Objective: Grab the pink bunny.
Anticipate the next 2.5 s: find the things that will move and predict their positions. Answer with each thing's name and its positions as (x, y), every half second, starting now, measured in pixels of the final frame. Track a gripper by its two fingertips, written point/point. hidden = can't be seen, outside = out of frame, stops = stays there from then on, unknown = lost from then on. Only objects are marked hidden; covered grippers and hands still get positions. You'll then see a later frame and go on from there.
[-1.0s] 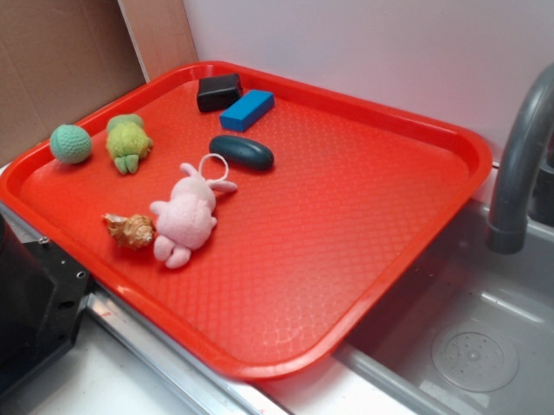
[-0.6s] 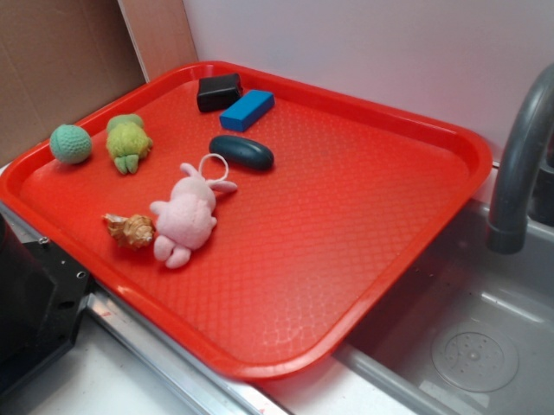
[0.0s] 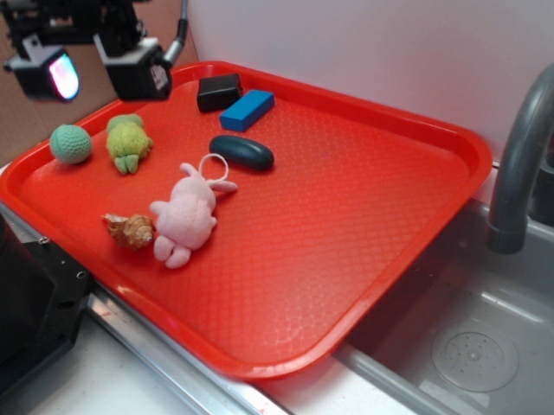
pink plush bunny: (188, 214) (188, 215) (189, 217) (190, 218) (197, 209) (199, 162)
robot's right gripper: (75, 94)/(146, 92) (121, 151)/(191, 151) (141, 152)/(202, 161) (181, 198)/(242, 200) (200, 224)/(247, 230) (209, 180)/(249, 193)

